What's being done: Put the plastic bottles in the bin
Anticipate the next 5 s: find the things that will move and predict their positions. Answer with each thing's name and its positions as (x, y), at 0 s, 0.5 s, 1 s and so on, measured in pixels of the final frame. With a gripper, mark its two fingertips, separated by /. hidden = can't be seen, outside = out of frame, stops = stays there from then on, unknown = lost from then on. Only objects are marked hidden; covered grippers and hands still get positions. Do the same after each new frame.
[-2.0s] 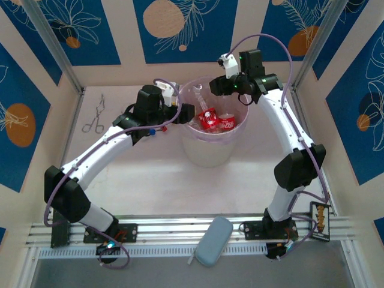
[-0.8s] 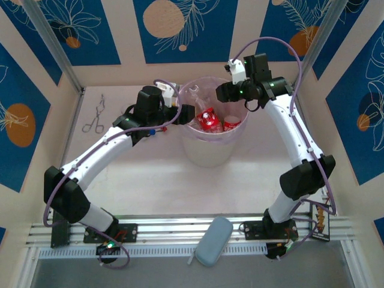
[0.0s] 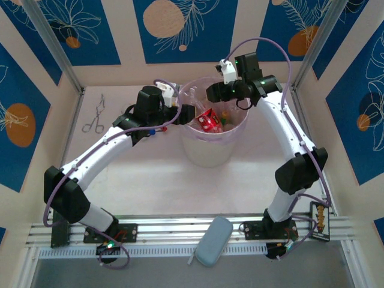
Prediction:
clear bottle with white label: hidden (137, 121) (137, 121) (137, 121) (136, 121) (133, 121) (143, 116) (152, 111) (160, 109) (163, 117) (163, 117)
Pepsi bottle with blue cap: (151, 118) (151, 118) (151, 118) (151, 118) (155, 118) (160, 117) stops
robot's left gripper: (176, 104)/(193, 108) (165, 99)/(186, 103) (116, 104)/(137, 96) (119, 119)/(137, 109) (125, 127)/(141, 117) (126, 127)/(139, 120) (127, 125)/(138, 120) (139, 112)/(148, 108) (160, 107)/(167, 109) (166, 118)/(172, 123) (163, 119)/(172, 127)
robot's right gripper: (212, 93)/(224, 90) (221, 88)/(235, 85) (224, 93)/(238, 90) (232, 104)/(251, 101) (242, 110)/(261, 109) (244, 113)/(263, 112) (242, 113)/(261, 113) (229, 111)/(248, 110) (186, 104)/(203, 101) (160, 101)/(177, 98) (159, 102)/(171, 100)

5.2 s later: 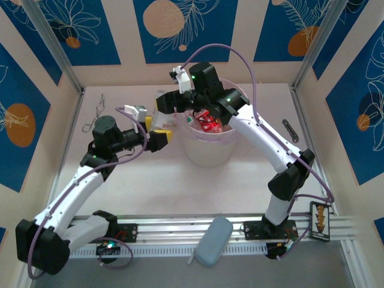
clear bottle with white label: (163, 116) (197, 80) (227, 84) (228, 98) (221, 108) (216, 110) (214, 112) (218, 117) (220, 118) (222, 118) (223, 118)
clear cola bottle with red label: (229, 122) (229, 122) (229, 122) (230, 122) (232, 121) (233, 120) (233, 119) (238, 121) (240, 122) (241, 122) (243, 123)
crumpled bottle with red label: (202, 112) (202, 112) (202, 112) (203, 112) (203, 114) (202, 120) (202, 123) (206, 124) stops
white bin with pink liner: (212, 121) (212, 121) (212, 121) (212, 121) (212, 121) (212, 121) (212, 121) (216, 124) (217, 124) stops
robot's left gripper: (160, 119)/(171, 130) (154, 114)/(169, 125) (167, 97)/(181, 102) (176, 100)/(187, 103) (177, 99)/(187, 102) (177, 99)/(187, 102) (177, 99)/(187, 102) (179, 99)/(189, 102) stops
robot's right gripper: (160, 99)/(172, 97) (210, 55)/(226, 52) (240, 63)/(257, 60) (225, 83)/(240, 78) (215, 90)/(229, 85) (211, 88)/(229, 82) (216, 82)/(229, 79) (206, 98)/(217, 95) (217, 86)/(232, 83) (207, 103)/(221, 98) (207, 106)/(220, 103)

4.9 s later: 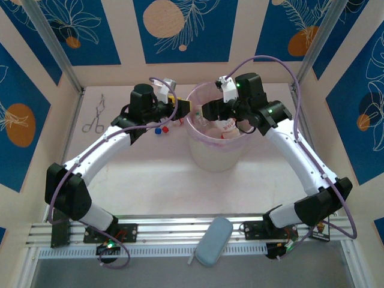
clear bottle with white label: (223, 119) (223, 116) (224, 117) (228, 120) (233, 123) stops
Pepsi bottle with blue cap: (160, 117) (160, 117) (160, 117) (160, 117) (160, 117) (159, 117) (157, 117) (153, 104) (166, 92) (176, 90) (179, 90)
robot's left gripper: (181, 99)/(190, 102) (180, 98)/(192, 101) (162, 84)/(182, 89) (145, 102)/(164, 101) (147, 114)/(165, 111) (149, 121)/(164, 118) (151, 122)/(162, 120) (145, 109)/(157, 108) (157, 91)/(168, 93) (173, 98)/(182, 101) (172, 96)/(185, 100)
robot's right gripper: (208, 107)/(221, 104) (208, 94)/(222, 92) (218, 88)/(233, 85) (233, 101)/(249, 100) (240, 111)/(255, 112) (243, 111)/(258, 112) (243, 110)/(258, 111) (237, 101)/(252, 102) (193, 85)/(211, 82) (177, 76)/(194, 75) (177, 74)/(188, 74)

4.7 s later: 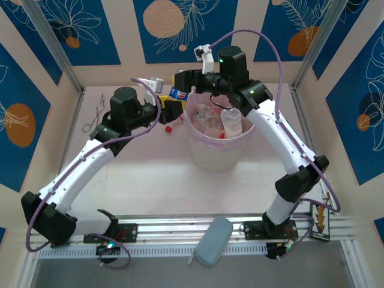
Pepsi bottle with blue cap: (179, 92) (179, 88) (205, 74) (216, 88) (215, 101) (211, 113) (209, 118) stops
robot's left gripper: (174, 98)/(183, 101) (163, 92)/(180, 96) (166, 95)/(178, 93) (179, 104)/(188, 103) (181, 102)/(188, 102) (182, 101)/(189, 101) (182, 101)/(189, 101) (182, 101)/(189, 101) (178, 99)/(191, 98) (154, 95)/(170, 93) (162, 116)/(178, 114)
robot's right gripper: (176, 75)/(189, 75) (178, 70)/(190, 70) (203, 59)/(217, 54) (209, 81)/(220, 69) (204, 89)/(212, 76) (202, 95)/(213, 76) (209, 79)/(218, 72) (203, 99)/(209, 97) (208, 83)/(218, 80) (221, 88)/(234, 85) (210, 110)/(222, 107)

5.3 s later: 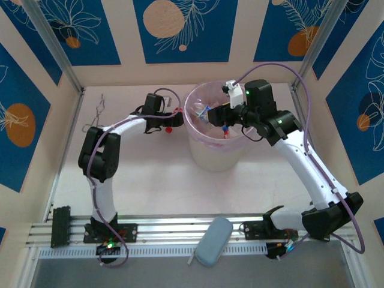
clear Coca-Cola bottle with red cap: (179, 112) (179, 112) (178, 112) (163, 101) (149, 88) (160, 93) (177, 83) (193, 72) (219, 63) (244, 75) (240, 89)
robot's left gripper: (166, 117)/(182, 117) (167, 117)/(184, 118) (171, 119)/(181, 120) (153, 111)/(164, 111) (138, 104)/(149, 104) (152, 108)/(161, 110) (157, 109)/(165, 111) (152, 105)/(166, 109) (158, 103)/(173, 104) (175, 104)/(189, 106) (180, 102)/(192, 104)
robot's right gripper: (212, 110)/(225, 106) (232, 100)/(247, 97) (238, 106)/(254, 105) (234, 99)/(248, 99) (194, 79)/(212, 78) (172, 66)/(189, 66) (168, 67)/(178, 69) (176, 52)/(186, 52) (243, 32)/(256, 32) (258, 56)/(274, 56) (248, 65)/(263, 64)

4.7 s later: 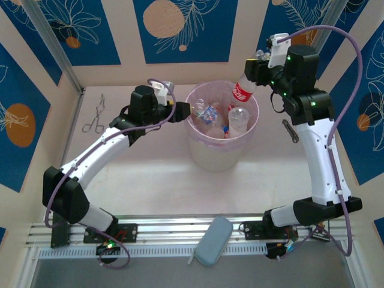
clear Coca-Cola bottle with red cap: (245, 84) (236, 92) (234, 95) (232, 99) (230, 102) (229, 104) (229, 106) (229, 106) (230, 104) stops
robot's left gripper: (177, 103)/(190, 105) (181, 102)/(192, 103) (181, 102)/(192, 103) (181, 102)/(192, 103) (181, 101)/(192, 103) (180, 101)/(192, 103) (180, 101)/(192, 103) (180, 101)/(192, 103) (167, 95)/(184, 98) (130, 118)/(153, 121) (106, 143)/(129, 142)
robot's right gripper: (255, 60)/(271, 60) (241, 69)/(255, 67) (227, 86)/(240, 83) (225, 86)/(237, 82) (222, 78)/(240, 72) (229, 76)/(240, 74) (222, 80)/(231, 77) (207, 88)/(219, 83) (247, 95)/(261, 95) (276, 133)/(287, 137) (263, 142)/(273, 147)

